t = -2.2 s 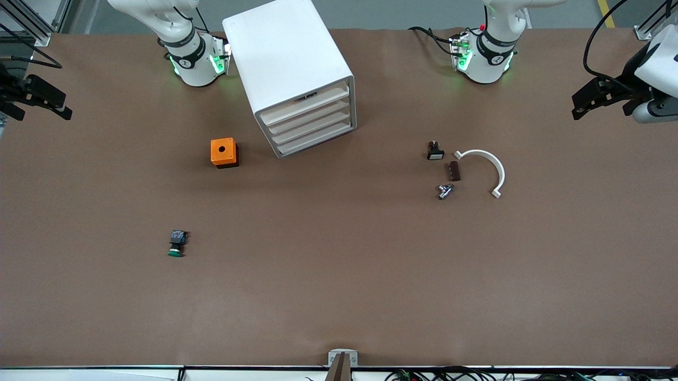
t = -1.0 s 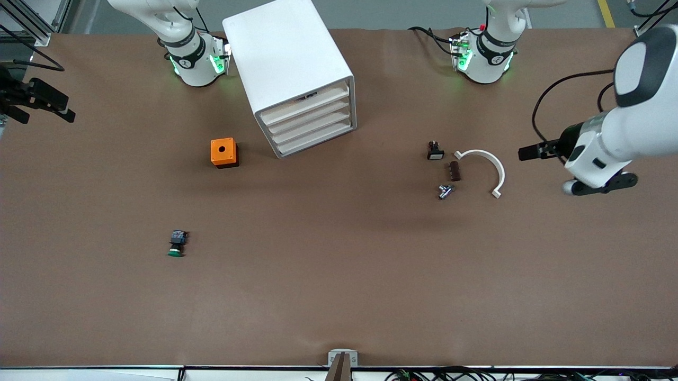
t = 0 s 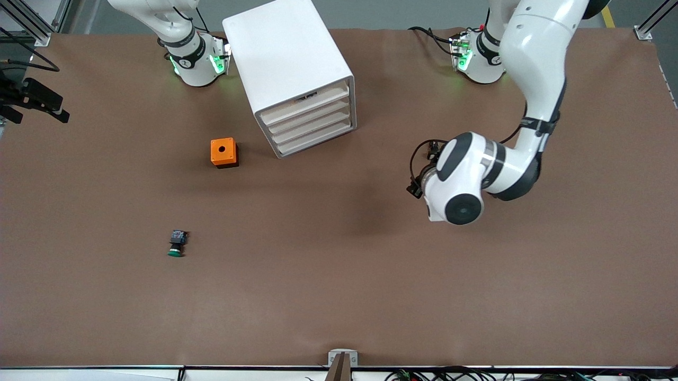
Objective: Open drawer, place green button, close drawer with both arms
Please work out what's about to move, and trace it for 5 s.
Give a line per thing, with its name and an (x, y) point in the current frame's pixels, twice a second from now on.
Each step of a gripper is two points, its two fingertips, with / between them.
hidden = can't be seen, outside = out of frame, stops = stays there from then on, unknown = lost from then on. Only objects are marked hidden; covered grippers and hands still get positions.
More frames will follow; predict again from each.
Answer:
white drawer: (300, 94) (300, 94) (300, 94) (301, 97) (307, 111) (313, 125) (317, 136) (320, 144) stops
robot's left gripper: (412, 177)/(431, 154) (371, 160)/(379, 136) (341, 147)/(340, 129) (326, 135)/(322, 121) (317, 123)/(316, 117) (329, 145)/(328, 142) (342, 170)/(340, 162) (362, 200)/(358, 177) (409, 238)/(405, 209) (446, 253)/(445, 220) (464, 250)/(468, 217)
robot's right gripper: (23, 120)/(66, 119) (23, 119)/(66, 119) (24, 119)/(67, 118) (24, 118)/(68, 117) (25, 117)/(68, 117) (17, 117)/(61, 117) (43, 156)/(82, 157) (70, 198)/(103, 202) (129, 231)/(156, 238) (156, 244)/(182, 249) (161, 237)/(186, 242)

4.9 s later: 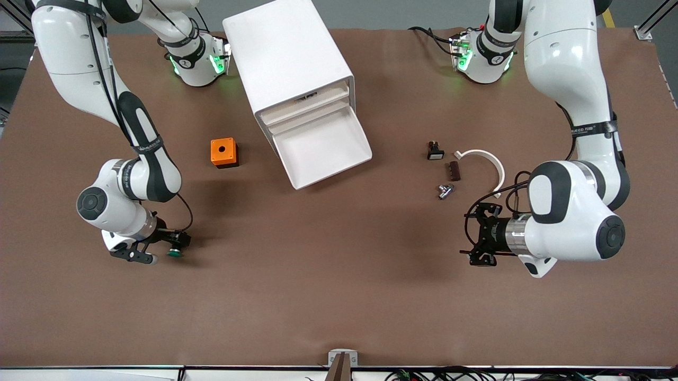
green push button: (178, 243) (178, 243) (178, 242) (209, 218) (276, 179) (291, 172) (307, 166) (317, 161) (319, 158) stops
robot's left gripper: (462, 250)/(466, 217) (472, 240)/(483, 208) (487, 236)/(506, 207) (504, 230)/(534, 211) (490, 225)/(523, 213) (463, 217)/(496, 208) (447, 215)/(479, 208) (435, 212)/(466, 206) (430, 213)/(461, 208) (414, 211)/(444, 205) (377, 205)/(405, 197)
robot's right gripper: (160, 238)/(186, 243) (172, 236)/(187, 239) (176, 236)/(187, 238) (206, 205)/(217, 212) (280, 167)/(290, 176) (317, 152)/(324, 162) (318, 156)/(325, 166) (321, 153)/(328, 162) (323, 149)/(329, 159) (319, 140)/(335, 162) (243, 176)/(271, 194)

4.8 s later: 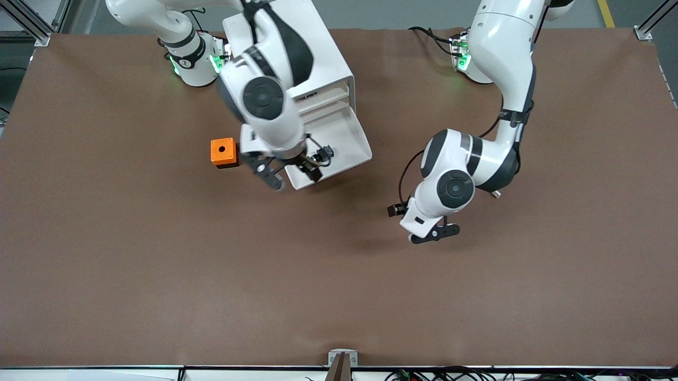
white drawer: (320, 144) (320, 144) (315, 132) (305, 107) (300, 94) stops
robot's left gripper: (394, 211)/(422, 204) (352, 196)/(379, 187) (326, 175)/(352, 167) (304, 147)/(329, 137) (303, 146)/(327, 135) (380, 211)/(404, 193) (460, 221)/(490, 203) (551, 182)/(592, 173) (565, 135)/(609, 129) (561, 124)/(605, 118) (563, 115)/(608, 112)
robot's right gripper: (285, 156)/(309, 177) (173, 198)/(203, 212) (65, 192)/(100, 199) (19, 184)/(56, 190) (17, 182)/(54, 189) (12, 164)/(52, 168) (0, 139)/(43, 143) (14, 122)/(59, 123) (10, 120)/(56, 121) (1, 118)/(50, 117) (5, 114)/(53, 112)

